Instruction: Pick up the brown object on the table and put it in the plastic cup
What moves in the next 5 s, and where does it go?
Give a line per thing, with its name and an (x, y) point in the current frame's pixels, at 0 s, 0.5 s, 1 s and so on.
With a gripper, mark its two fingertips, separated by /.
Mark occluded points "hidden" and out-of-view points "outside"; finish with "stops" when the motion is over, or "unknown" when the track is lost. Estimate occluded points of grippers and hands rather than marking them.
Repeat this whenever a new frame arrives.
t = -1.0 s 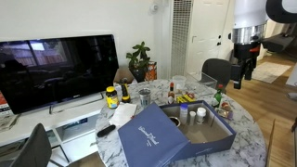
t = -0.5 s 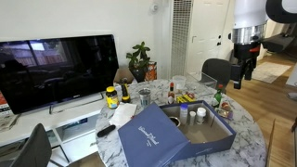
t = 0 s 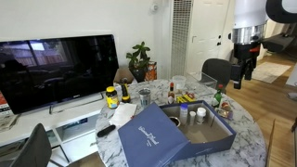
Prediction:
gripper: (247, 80)/(237, 88) (242, 77)/(230, 83) (237, 60)/(220, 60) (237, 64)/(219, 63) (235, 68)/(218, 67) (230, 76)/(216, 79) (219, 77)/(207, 81) (207, 84)/(195, 86) (201, 97)/(190, 99) (202, 100)/(191, 102) (206, 110)/(195, 112)

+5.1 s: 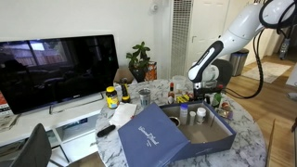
small brown object: (191, 96) hidden hidden hidden hidden hidden hidden (191, 80) (192, 73) (184, 70) (180, 68)
gripper: (206, 111)/(195, 113) (200, 106)/(189, 108) (205, 104)/(194, 105) (200, 104)/(189, 105) (200, 105)/(189, 106) (194, 106)/(190, 106) (190, 99)/(188, 99) (193, 75)/(191, 75) (193, 71)/(191, 70) (185, 69)/(184, 69) (180, 69)/(178, 69)

